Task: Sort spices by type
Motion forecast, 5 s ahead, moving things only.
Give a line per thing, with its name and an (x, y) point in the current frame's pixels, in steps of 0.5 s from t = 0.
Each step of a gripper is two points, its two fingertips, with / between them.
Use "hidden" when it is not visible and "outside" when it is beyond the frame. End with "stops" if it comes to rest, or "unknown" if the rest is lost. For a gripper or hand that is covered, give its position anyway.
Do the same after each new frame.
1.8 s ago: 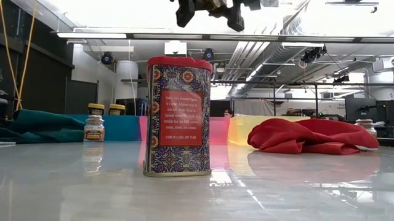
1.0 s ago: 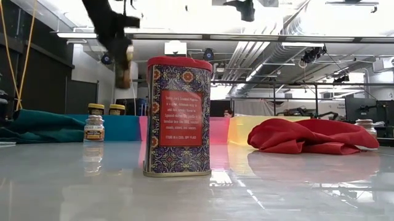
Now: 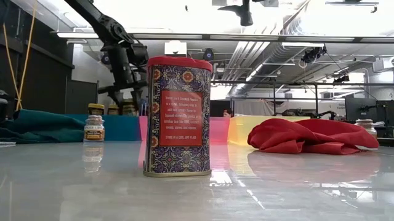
glass spice jar with silver lid: (94, 129) (94, 129) (94, 129) (94, 129) (94, 129) (94, 129) (103, 120) (143, 88) hidden hidden hidden
robot's left gripper: (126, 113)/(137, 111) (128, 110)/(142, 108) (148, 68)/(157, 61) (98, 80)/(93, 74) (107, 115)/(97, 119) (100, 129)/(91, 135) (98, 137)/(92, 140) (162, 70)/(161, 70) (173, 101)/(172, 103) (165, 121)/(163, 124) (164, 124)/(162, 127)
robot's right gripper: outside/(217, 8) outside/(217, 8) outside/(216, 9) outside/(216, 16) outside/(217, 19) (211, 1)/(218, 23) (211, 1)/(217, 23) (211, 0)/(217, 22) outside/(217, 20) (211, 3)/(217, 24) (211, 3)/(217, 25)

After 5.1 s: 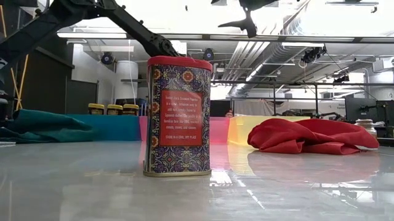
pink plastic bin: (184, 130) (184, 130) (184, 130) (184, 130) (188, 130) (189, 130) stops
yellow plastic bin: (268, 130) (268, 130) (268, 130) (268, 130) (273, 130) (273, 130) (275, 130) (276, 130) (281, 130) stops
robot's left gripper: (164, 124)/(162, 127) (166, 126)/(165, 129) (165, 133)/(163, 135) (164, 133)/(162, 135) (167, 130)/(166, 134) (169, 136)/(165, 140) (170, 137)/(168, 141) (169, 134)/(165, 140) (173, 125)/(169, 130) (169, 126)/(167, 131) (169, 129)/(169, 131)

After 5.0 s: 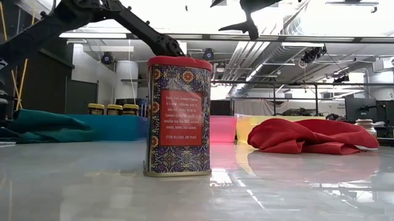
robot's left gripper: (169, 129)/(169, 131) (165, 129)/(164, 130) (161, 128)/(158, 129) (170, 105)/(173, 102) (185, 65)/(187, 46) (185, 43)/(187, 15) stops
robot's right gripper: (210, 7)/(218, 29) (210, 7)/(218, 29) (210, 7)/(218, 29) (212, 12)/(220, 32) (258, 55)/(275, 65) (310, 74)/(332, 74) (345, 81)/(351, 80) (362, 113)/(362, 113) (367, 117)/(367, 117) (363, 119)/(363, 119) (369, 123)/(369, 123)

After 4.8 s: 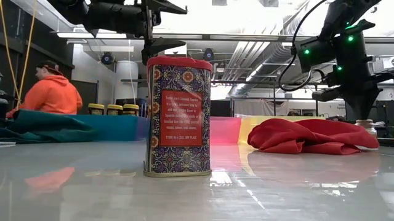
glass spice jar with silver lid: (365, 134) (350, 134) (348, 134) hidden hidden (338, 132) (271, 132) hidden hidden hidden hidden
robot's left gripper: (185, 43)/(187, 14) (185, 43)/(186, 14) (185, 43)/(186, 15) (185, 43)/(186, 15) (180, 48)/(177, 19) (169, 62)/(166, 33) (168, 59)/(165, 30) (154, 19)/outside (139, 43)/(137, 21) (158, 97)/(158, 96) (165, 122)/(170, 126)
robot's right gripper: (365, 121)/(365, 121) (352, 126)/(352, 126) (353, 128)/(353, 128) (392, 127)/(392, 127) outside (338, 131)/(338, 131) (228, 126)/(228, 126) (165, 114)/(165, 114) (170, 71)/(170, 71) (228, 43)/(228, 43) (236, 42)/(236, 42)

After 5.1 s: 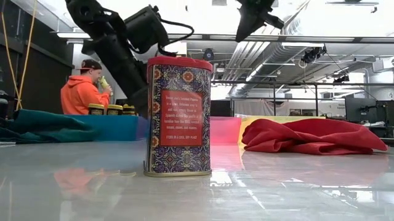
glass spice jar with silver lid: hidden hidden (131, 60) (116, 80) (114, 89) (116, 89) (116, 89) hidden hidden hidden hidden
robot's left gripper: (164, 127)/(169, 131) (163, 119)/(167, 119) (130, 63)/(135, 61) (110, 89)/(116, 87) (112, 91)/(118, 88) (113, 90)/(118, 88) (122, 83)/(128, 80) (167, 81)/(171, 79) (182, 123)/(186, 123) (179, 128)/(185, 128) (179, 127)/(188, 128)
robot's right gripper: (236, 42)/(236, 42) (223, 46)/(223, 46) (183, 92)/(183, 92) (187, 124)/(187, 124) (183, 128)/(183, 128) (171, 126)/(171, 126) (170, 102)/(170, 102) (210, 62)/(210, 62) (220, 64)/(220, 64) stops

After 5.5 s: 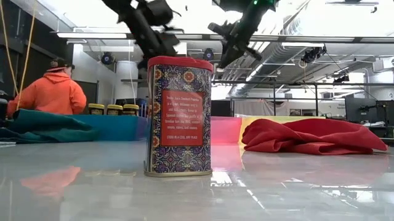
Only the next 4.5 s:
robot's left gripper: (168, 85)/(177, 81) (128, 98)/(129, 97) (119, 120)/(119, 120) (139, 131)/(139, 131) (141, 131)/(141, 131) (141, 114)/(141, 114) (121, 70)/(121, 70) (109, 73)/(109, 73) (120, 47)/(120, 47) outside
robot's right gripper: (220, 69)/(220, 69) (191, 111)/(191, 111) (190, 129)/(190, 129) (184, 129)/(184, 129) (179, 126)/(179, 126) (185, 99)/(185, 99) (195, 66)/(195, 66) (193, 34)/(194, 34) outside/(194, 36) (148, 33)/(200, 81)

